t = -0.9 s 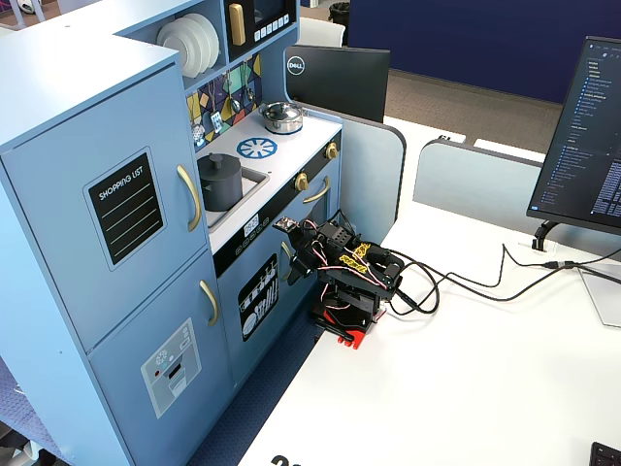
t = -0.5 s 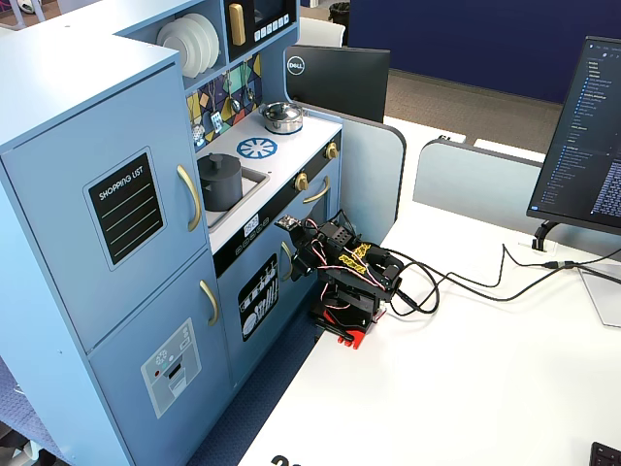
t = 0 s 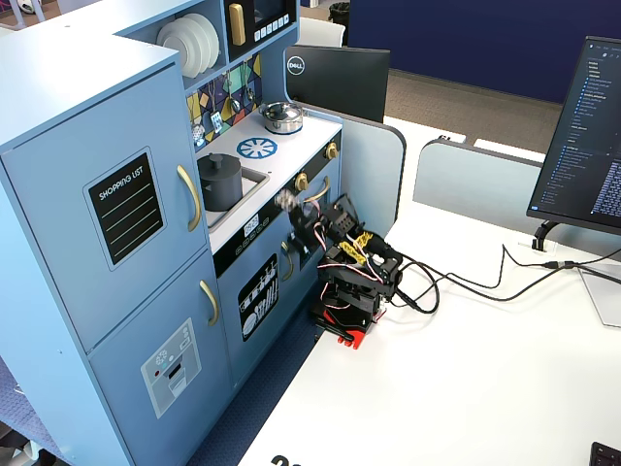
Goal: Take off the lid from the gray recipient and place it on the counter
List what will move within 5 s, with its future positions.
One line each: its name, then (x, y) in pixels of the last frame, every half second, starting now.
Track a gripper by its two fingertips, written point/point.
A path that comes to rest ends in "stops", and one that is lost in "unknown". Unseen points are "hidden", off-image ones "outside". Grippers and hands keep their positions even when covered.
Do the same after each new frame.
gray round lid: (218, 165) (218, 165) (218, 165) (218, 165) (218, 165) (218, 165) (234, 150) (256, 130) (268, 133) (272, 150) (271, 157)
black robot gripper: (290, 253)/(287, 244) (262, 223)/(260, 212) (233, 192)/(232, 181) (210, 168)/(211, 155) (210, 167)/(211, 155) (209, 166)/(211, 155) (225, 149)/(228, 142) (249, 128)/(254, 123) (261, 130)/(266, 126) (264, 147)/(270, 143) (262, 155)/(272, 149)

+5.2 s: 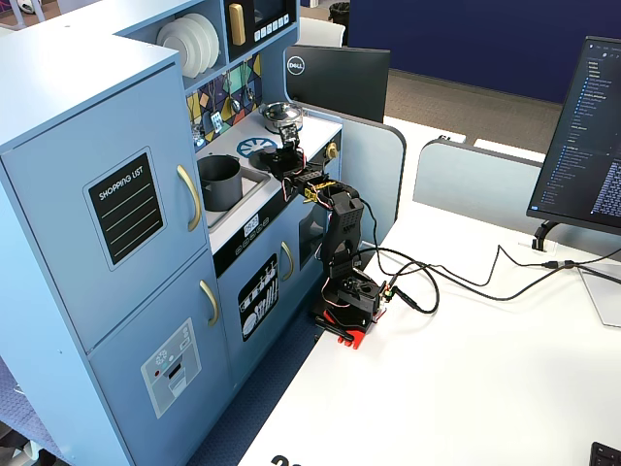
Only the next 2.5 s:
black robot gripper: (259, 155)/(272, 149) (256, 147)/(275, 145) (276, 206)/(282, 197) (288, 269)/(289, 262) (288, 286)/(289, 283) (290, 285)/(290, 282)

